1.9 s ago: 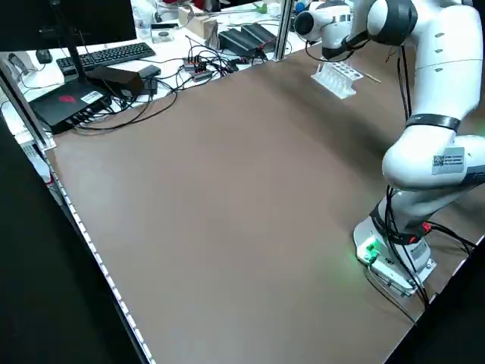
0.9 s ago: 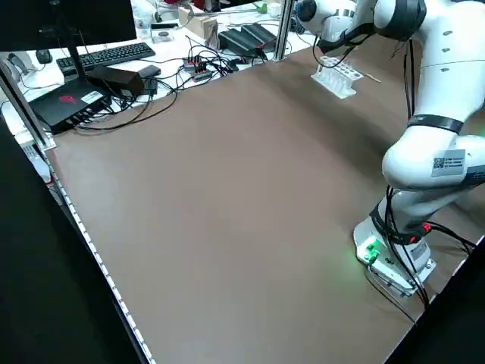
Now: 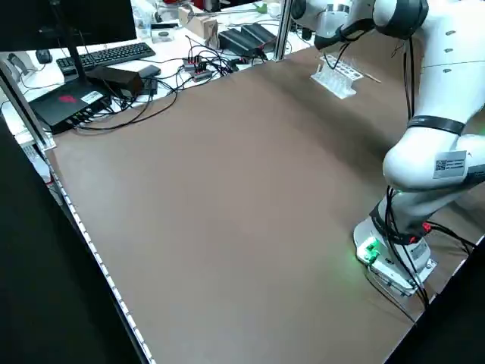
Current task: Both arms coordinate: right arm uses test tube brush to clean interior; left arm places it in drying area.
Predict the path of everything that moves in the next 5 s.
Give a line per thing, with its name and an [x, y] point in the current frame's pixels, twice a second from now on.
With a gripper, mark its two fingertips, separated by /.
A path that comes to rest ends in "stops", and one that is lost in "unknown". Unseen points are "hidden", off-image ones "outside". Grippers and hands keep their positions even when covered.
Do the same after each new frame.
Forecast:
robot gripper: outside outside [321, 4]/[325, 6] [319, 9]/[323, 11] [317, 16]/[321, 19] [314, 24]/[319, 26] [315, 29]/[319, 31] [316, 34]/[321, 36] [318, 38]/[322, 40] [319, 41]/[323, 43] [320, 44]/[324, 46]

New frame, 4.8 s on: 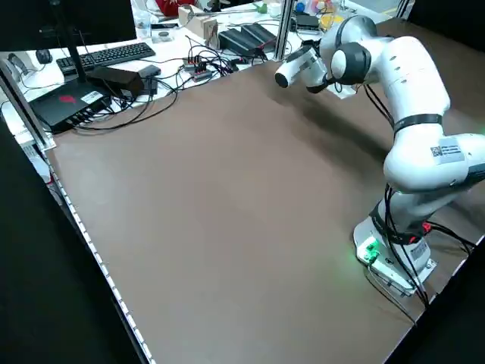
thin wire test tube brush: [322, 40] [324, 43] [325, 45] [325, 47] stops
robot gripper: [319, 42]/[324, 45] [321, 45]/[325, 47] [322, 48]/[327, 50] [321, 49]/[326, 51] [321, 50]/[325, 52] stops

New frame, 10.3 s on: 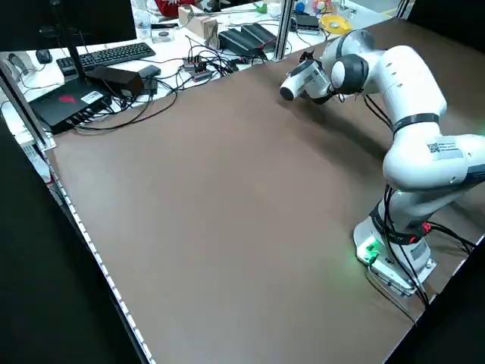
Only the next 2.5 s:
robot gripper: [314, 51]/[331, 61] [309, 38]/[328, 47] [304, 25]/[324, 32] [297, 18]/[318, 23] [284, 23]/[305, 22] [272, 27]/[292, 22]

